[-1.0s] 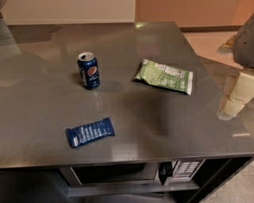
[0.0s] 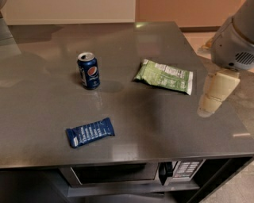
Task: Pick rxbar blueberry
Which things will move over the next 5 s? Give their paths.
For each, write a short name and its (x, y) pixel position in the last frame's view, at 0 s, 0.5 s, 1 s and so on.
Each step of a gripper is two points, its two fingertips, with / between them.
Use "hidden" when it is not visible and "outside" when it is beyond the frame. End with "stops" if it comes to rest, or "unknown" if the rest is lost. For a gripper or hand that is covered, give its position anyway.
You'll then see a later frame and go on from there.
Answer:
robot gripper: (204, 115)/(199, 52) (180, 120)/(173, 61) (156, 126)/(147, 71) (137, 131)/(127, 79) (128, 136)/(116, 85) (121, 140)/(107, 90) (117, 143)/(101, 95) (113, 146)/(96, 99) (107, 146)/(93, 106) (101, 136)/(94, 116) (100, 132)/(96, 119)

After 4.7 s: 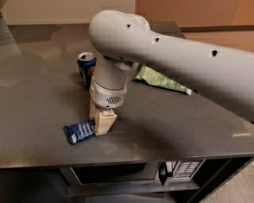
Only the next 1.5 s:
blue RXBAR blueberry bar: (88, 130) (90, 128) (93, 119) (94, 102)
robot gripper: (99, 133)/(95, 120) (101, 132)/(97, 119) (104, 123)/(99, 109) (106, 108)/(101, 93)

